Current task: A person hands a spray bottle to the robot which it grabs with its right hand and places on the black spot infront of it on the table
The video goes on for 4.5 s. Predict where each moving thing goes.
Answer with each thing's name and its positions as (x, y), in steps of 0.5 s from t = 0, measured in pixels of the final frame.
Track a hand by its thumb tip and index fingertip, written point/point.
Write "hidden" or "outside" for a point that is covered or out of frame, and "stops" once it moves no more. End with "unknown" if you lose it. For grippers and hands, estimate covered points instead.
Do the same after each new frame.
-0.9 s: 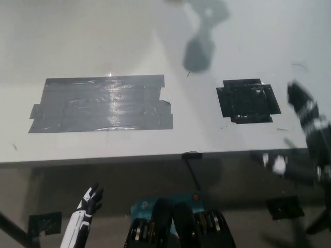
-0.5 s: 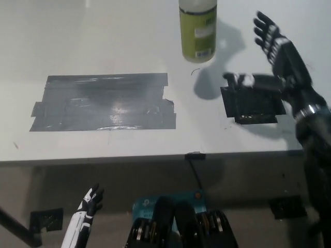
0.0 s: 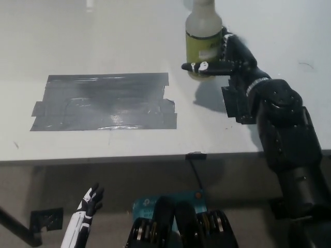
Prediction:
spray bottle with green label: (204, 35) (194, 33) (194, 35) (239, 49) (266, 61) (267, 66) (267, 86) (261, 81) stops
left robot hand: (102, 190)/(97, 183) (102, 189)/(98, 181) (102, 190)/(98, 182) (102, 190)/(98, 182) (102, 191)/(98, 184) (102, 191)/(98, 184) (102, 189)/(97, 182) (101, 189)/(97, 181) (101, 187)/(97, 179) (101, 183)/(96, 176)
right robot hand: (182, 67)/(219, 25) (166, 54)/(206, 16) (171, 37)/(205, 23) (216, 53)/(250, 43) (242, 67)/(277, 58) (241, 72)/(278, 66) (238, 116)/(276, 89) (266, 128)/(301, 83) (281, 138)/(321, 84) (257, 194)/(296, 131)

